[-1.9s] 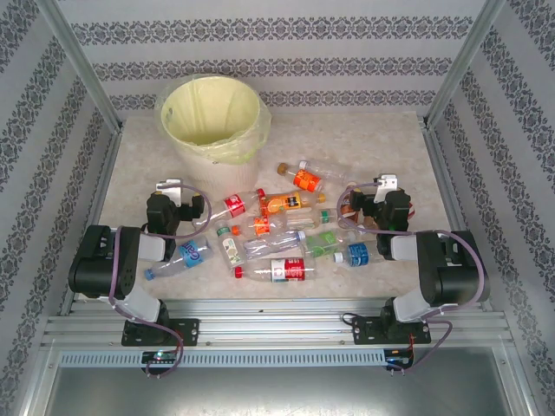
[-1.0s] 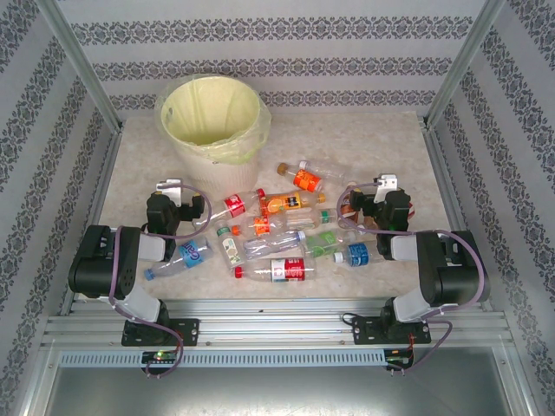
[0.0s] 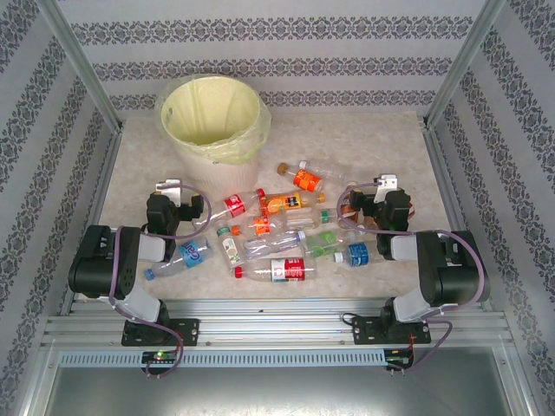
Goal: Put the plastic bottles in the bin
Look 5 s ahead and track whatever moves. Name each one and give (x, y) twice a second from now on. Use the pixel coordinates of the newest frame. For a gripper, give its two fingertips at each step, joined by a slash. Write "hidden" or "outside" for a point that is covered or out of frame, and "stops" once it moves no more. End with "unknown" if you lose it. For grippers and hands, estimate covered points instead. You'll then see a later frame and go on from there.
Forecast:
brown coffee bottle: (349, 206) (349, 206) (349, 206) (349, 206) (349, 206) (349, 206) (349, 206) (349, 206) (349, 203) (352, 191) (340, 186)
amber tea bottle with red label: (388, 219) (388, 219) (388, 219) (388, 219) (388, 219) (388, 219) (388, 219) (387, 219) (384, 214) (380, 207) (380, 206)
robot's left gripper: (169, 189)/(198, 188) (156, 182)/(186, 179) (191, 173)/(221, 173) (267, 179)/(293, 196) (288, 179)/(311, 200) (284, 189)/(306, 212) (287, 194)/(308, 218) (287, 195)/(308, 219) (289, 198)/(309, 223) (290, 197)/(313, 219) (291, 198)/(317, 200)
robot's right gripper: (359, 188)/(388, 188) (364, 179)/(395, 180) (372, 177)/(404, 186) (367, 194)/(398, 205) (358, 193)/(388, 205) (349, 200)/(374, 207) (343, 203)/(365, 209) (338, 206)/(360, 211) (338, 207)/(357, 212) (344, 193)/(361, 198) (333, 196)/(348, 200)

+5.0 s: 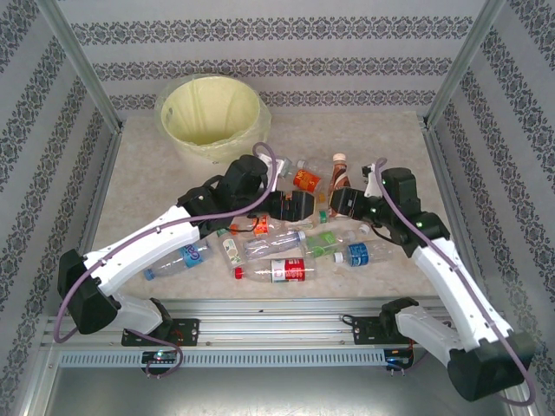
brown coffee bottle: (339, 185) (321, 199) (313, 202) (306, 198) (270, 153) (235, 105) (216, 97) (222, 114) (222, 128) (220, 140) hidden
robot's left gripper: (292, 198)/(318, 199) (306, 188)/(324, 180) (315, 183)/(323, 178) (310, 179)/(316, 176) (272, 125)/(281, 124) (232, 69)/(244, 68) (212, 63)/(224, 63) (225, 89)/(236, 90) (225, 109)/(235, 111) (225, 127)/(235, 128) (221, 130)/(242, 131)
robot's right gripper: (333, 197)/(347, 200) (316, 213)/(328, 212) (308, 218)/(319, 216) (306, 219)/(326, 215) (333, 223)/(353, 211) (349, 236)/(372, 212) (352, 234)/(376, 210) (354, 229)/(378, 207) (351, 227)/(374, 209) (352, 226)/(375, 210) (350, 222)/(373, 212)

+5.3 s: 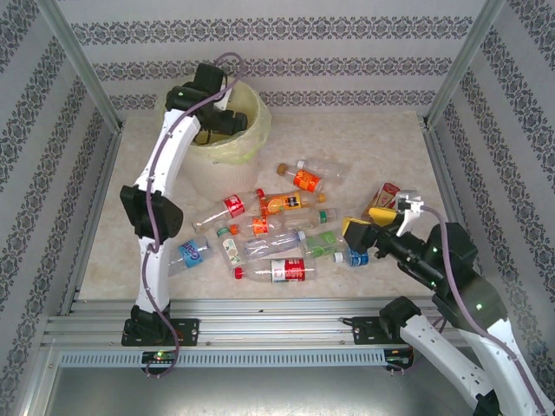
blue-label bottle with white cap: (365, 253) (365, 253) (365, 253) (365, 253) (365, 253) (365, 252) (365, 252) (364, 251) (355, 241) (342, 226) (335, 221)
robot's left gripper: (217, 121)/(244, 120) (208, 103)/(240, 101) (231, 164)/(251, 168) (255, 193)/(264, 213) (265, 202)/(272, 227) (270, 212)/(279, 237) (272, 216)/(282, 240) (274, 218)/(283, 242) (277, 219)/(287, 242) (302, 227)/(318, 241) (323, 226)/(338, 233)
robot's right gripper: (345, 218)/(369, 211) (332, 204)/(361, 207) (339, 211)/(370, 218) (370, 228)/(393, 250) (373, 241)/(390, 266) (372, 240)/(386, 264) (374, 237)/(387, 262) (376, 240)/(385, 259) (379, 226)/(389, 242) (353, 199)/(366, 209) (336, 195)/(349, 203)

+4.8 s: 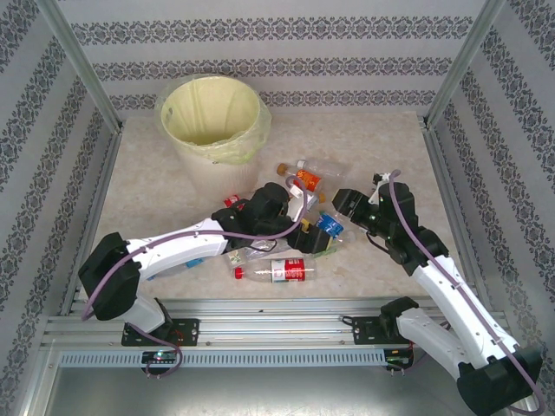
blue-label bottle with white cap: (335, 221) (335, 221) (336, 224) (307, 183) (278, 143) (249, 109) (228, 102) (222, 113) hidden hidden hidden
robot's left gripper: (317, 229)/(335, 238) (325, 225)/(336, 230) (327, 229)/(337, 233) (317, 211)/(328, 213) (280, 157)/(293, 157) (240, 108)/(255, 106) (219, 103)/(235, 102) (216, 118)/(231, 117) (210, 122)/(237, 120) (195, 116)/(228, 116) (250, 165)/(271, 180)
robot's right gripper: (338, 195)/(351, 203) (335, 194)/(349, 202) (333, 193)/(354, 204) (351, 197)/(373, 202) (360, 209)/(381, 197) (364, 204)/(382, 186) (360, 204)/(377, 186) (356, 200)/(372, 186) (353, 198)/(371, 190) (348, 193)/(370, 198) (353, 203)/(378, 218)

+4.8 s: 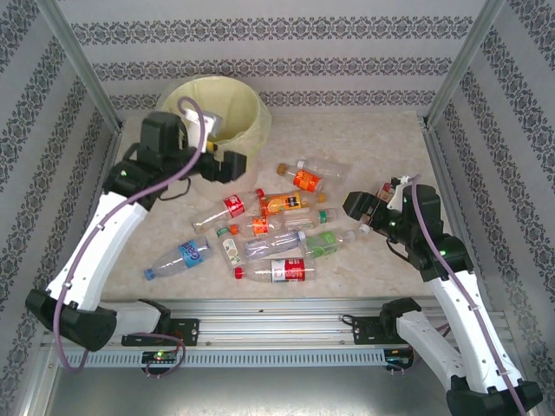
clear bottle with white cap: (324, 169) (324, 169) (324, 169) (324, 169) (324, 169) (324, 169) (327, 168) (331, 160) (336, 152) (330, 166) (310, 207)
robot's left gripper: (224, 145)/(250, 153) (268, 182)/(286, 199) (273, 195)/(291, 218) (257, 180)/(282, 201) (261, 183)/(287, 206) (261, 183)/(286, 206) (262, 183)/(287, 206) (263, 184)/(288, 207) (266, 185)/(290, 208) (281, 197)/(300, 222) (284, 204)/(301, 228)
robot's right gripper: (349, 199)/(373, 212) (351, 200)/(374, 218) (345, 181)/(361, 206) (338, 176)/(347, 203) (331, 169)/(338, 195) (329, 165)/(334, 189) (342, 164)/(344, 184) (344, 163)/(346, 179) (355, 148)/(358, 162) (348, 156)/(355, 168) (323, 190)/(334, 197)

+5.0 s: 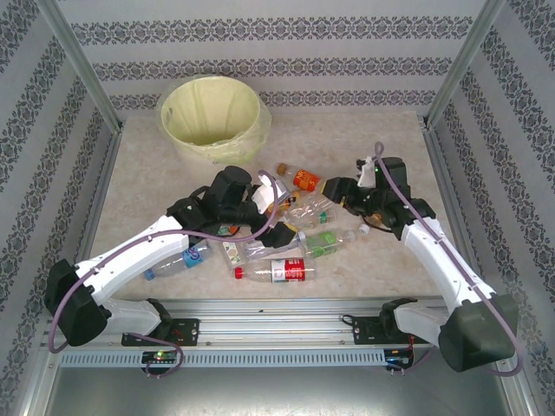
clear bottle with white cap: (310, 207) (299, 219) (297, 214) (297, 201) (296, 188) (284, 133) (240, 89) (224, 94) (218, 106) hidden hidden
robot's left gripper: (284, 204)/(301, 228) (289, 211)/(305, 233) (292, 217)/(302, 230) (293, 217)/(302, 230) (293, 209)/(304, 218) (283, 141)/(302, 146) (238, 90)/(261, 92) (214, 93)/(236, 95) (210, 108)/(231, 109) (207, 111)/(236, 112) (202, 97)/(236, 98)
robot's right gripper: (323, 189)/(334, 196) (309, 202)/(320, 207) (307, 198)/(316, 203) (306, 197)/(321, 205) (327, 205)/(342, 203) (346, 206)/(362, 194) (349, 204)/(366, 192) (348, 205)/(367, 195) (345, 203)/(364, 194) (344, 201)/(362, 195) (340, 201)/(359, 197)

